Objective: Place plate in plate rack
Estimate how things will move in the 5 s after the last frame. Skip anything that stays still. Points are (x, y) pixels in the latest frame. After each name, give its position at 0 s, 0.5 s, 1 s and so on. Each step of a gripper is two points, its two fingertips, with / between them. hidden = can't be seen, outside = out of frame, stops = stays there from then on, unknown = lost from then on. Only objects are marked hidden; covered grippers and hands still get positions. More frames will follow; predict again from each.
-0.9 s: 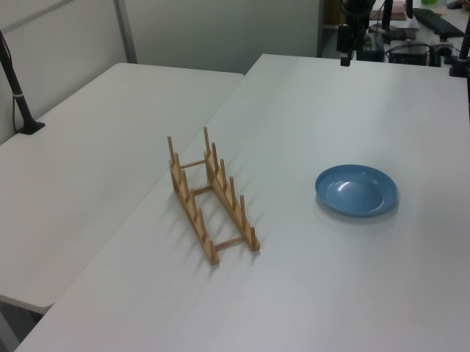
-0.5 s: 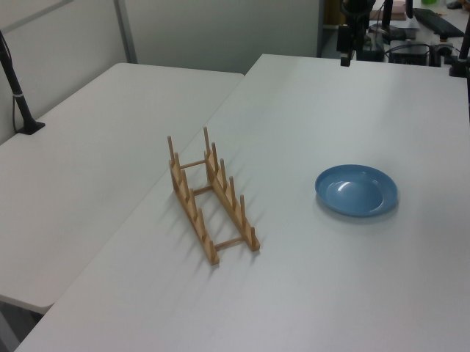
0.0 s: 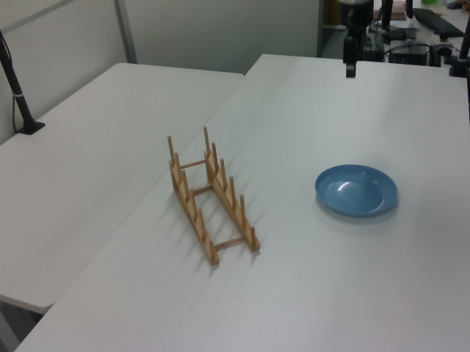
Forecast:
blue plate: (357, 191) (357, 191) (357, 191) (356, 189) (344, 176) (307, 131) (252, 113) (213, 116) (208, 142) (211, 156) (212, 166)
gripper: (358, 62)/(351, 78) (344, 122)/(349, 137) (347, 152)/(353, 164) (350, 161)/(352, 166) (344, 156)/(344, 157) (311, 102)/(311, 103) (270, 81)/(269, 82) (243, 87)/(242, 88) (237, 111)/(236, 113) (237, 120)/(229, 131) (245, 107)/(223, 133)

